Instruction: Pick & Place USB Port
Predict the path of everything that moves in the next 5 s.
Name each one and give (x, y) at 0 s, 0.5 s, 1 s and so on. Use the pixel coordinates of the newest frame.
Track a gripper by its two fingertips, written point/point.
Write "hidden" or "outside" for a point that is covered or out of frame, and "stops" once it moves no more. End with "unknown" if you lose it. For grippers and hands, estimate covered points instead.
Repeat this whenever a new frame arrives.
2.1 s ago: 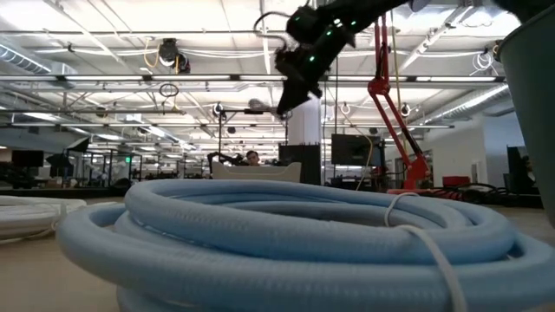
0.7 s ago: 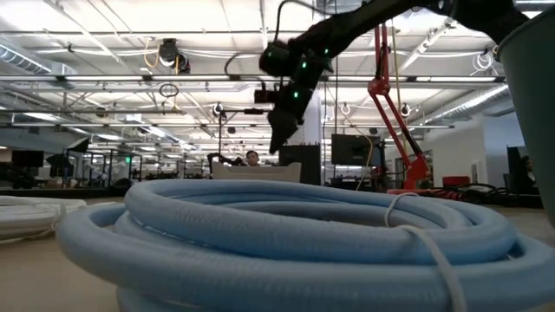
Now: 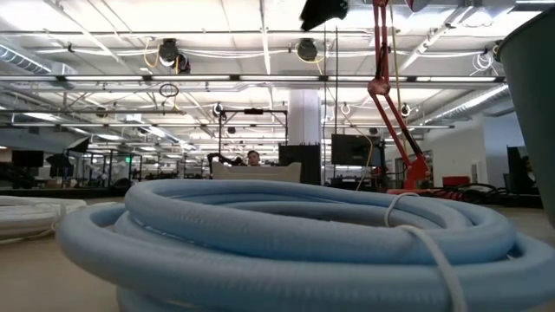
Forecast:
white coiled cable: (31, 217) (31, 217) (31, 217) (31, 217) (31, 217) (115, 152) (206, 31) (246, 5) (256, 2) (258, 3) hidden
robot's left gripper: outside (36, 62)/(45, 59) outside outside outside (54, 177)/(61, 174) (207, 44)/(212, 40) (246, 15)/(251, 10) (256, 10)/(261, 5) (263, 15)/(268, 10) outside
robot's right gripper: (301, 22)/(303, 30) outside/(375, 3) outside outside outside outside outside outside outside outside outside

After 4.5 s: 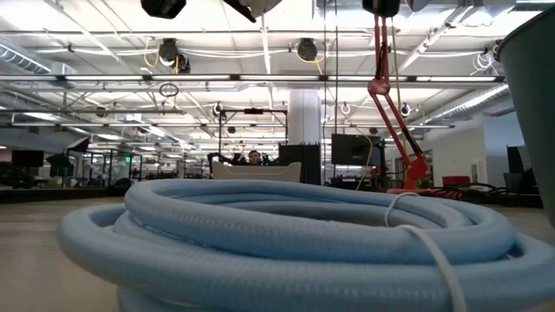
robot's left gripper: (261, 15)/(266, 10) outside outside outside outside outside outside outside stops

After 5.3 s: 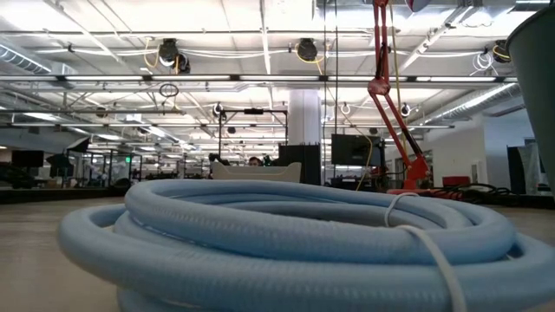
light blue coiled HDMI cable: (308, 251) (308, 251) (308, 251) (308, 251) (308, 251) (308, 251) (308, 251) (308, 251) (307, 251) (318, 251) (338, 247)
robot's left gripper: outside outside (199, 11)/outside (182, 31)/(183, 17) (185, 125)/(177, 115) (269, 148)/(258, 148) (260, 197)/(229, 209) (295, 169)/(238, 186) (282, 194)/(235, 204) (252, 228)/(213, 238) (227, 221)/(224, 222)
robot's right gripper: outside outside/(433, 7) outside/(363, 18) (339, 27)/(346, 63) (410, 49)/(414, 73) (441, 41)/(451, 57) (460, 67)/(471, 80) (460, 89)/(472, 106) (439, 61)/(448, 83) (428, 38)/(436, 64) (419, 23)/(426, 51)

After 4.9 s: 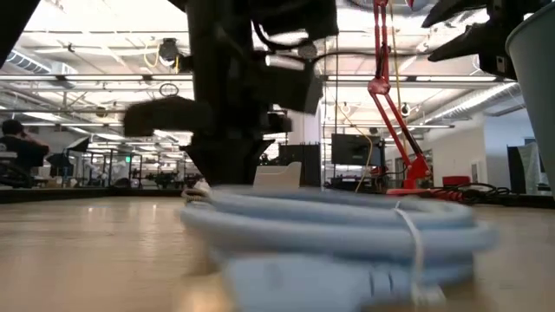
gray braided cable: (238, 196) (256, 159) (277, 52) (281, 42) (278, 52) (257, 130) (255, 156) (256, 165) hidden hidden hidden
robot's left gripper: (232, 224)/(229, 226) (247, 165)/(246, 165) (274, 58)/(275, 58) outside (282, 56)/(283, 55) (256, 132)/(256, 132) (246, 163)/(247, 163) (250, 168)/(250, 168) (243, 163)/(245, 165) (273, 100)/(281, 88) (278, 55)/(291, 34)
robot's right gripper: (422, 28)/(430, 55) (396, 4)/(402, 34) outside/(373, 5) outside outside outside outside outside outside outside outside

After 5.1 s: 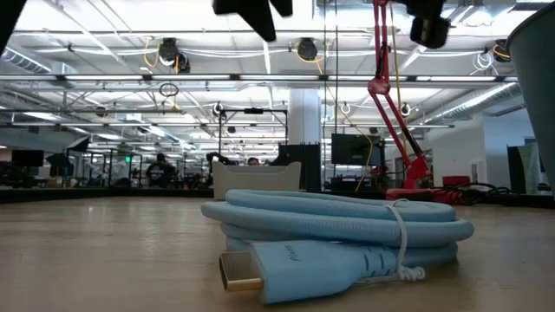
light blue coiled HDMI cable: (336, 243) (336, 243) (338, 243) (340, 244) (277, 241) (269, 56) (273, 3) (276, 2) hidden hidden hidden
robot's left gripper: (275, 42)/(290, 19) (280, 36)/(314, 5) (256, 148)/(297, 138) (239, 211)/(278, 216) (224, 233)/(229, 235) (238, 58)/(243, 56) (268, 12)/(272, 9) (278, 7)/(283, 4) outside outside outside
robot's right gripper: outside outside/(424, 5) outside outside outside outside outside outside outside outside outside

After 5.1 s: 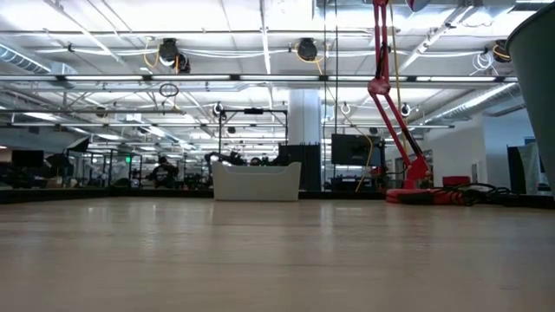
gray-green bucket: (539, 100) (539, 100) (539, 100) (539, 100) (539, 100) (539, 99) (541, 93) (547, 74) stops

